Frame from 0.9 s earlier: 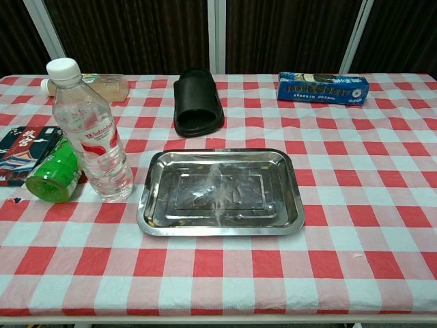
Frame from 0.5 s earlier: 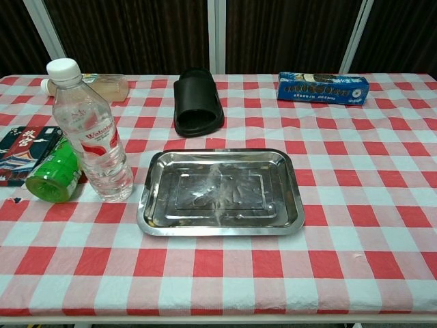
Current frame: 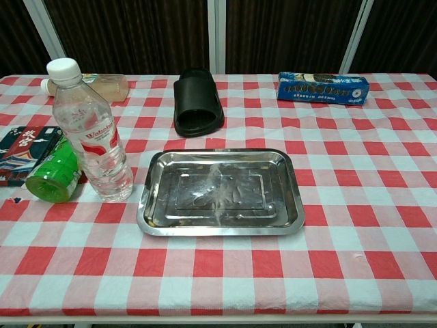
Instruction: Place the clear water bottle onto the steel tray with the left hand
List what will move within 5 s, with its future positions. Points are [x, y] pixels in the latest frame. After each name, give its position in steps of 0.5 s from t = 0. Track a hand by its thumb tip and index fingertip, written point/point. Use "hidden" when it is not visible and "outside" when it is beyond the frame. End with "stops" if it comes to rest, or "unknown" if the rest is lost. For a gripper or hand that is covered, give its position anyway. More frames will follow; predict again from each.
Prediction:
clear water bottle with red label: [92, 133] [92, 133] [92, 133] [92, 133] [79, 137] [84, 59] [48, 67] [56, 45] [33, 24] [70, 37] [116, 54]
left robot hand: outside [29, 133]/[37, 78] [81, 132]/[86, 81] [111, 135]/[113, 84] [89, 134]/[91, 102] [90, 41]/[87, 5] [59, 52]/[55, 18] [65, 25]/[59, 3] [30, 5]/[21, 0] [67, 11]/[56, 0] [121, 30]/[115, 1]

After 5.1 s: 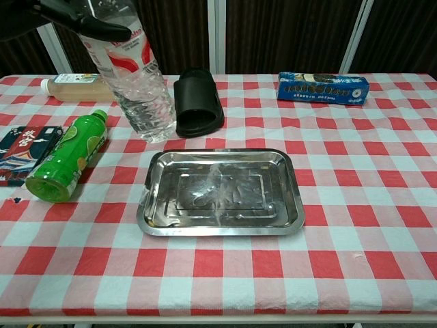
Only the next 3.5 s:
clear water bottle with red label: [125, 57] [166, 97] [183, 121] [181, 137] [185, 142] stops
left robot hand: [131, 34]/[127, 1] [178, 83]/[175, 43] [199, 117]/[196, 72] [197, 137]/[198, 95] [204, 126]/[213, 54] [204, 76]/[212, 23] outside outside

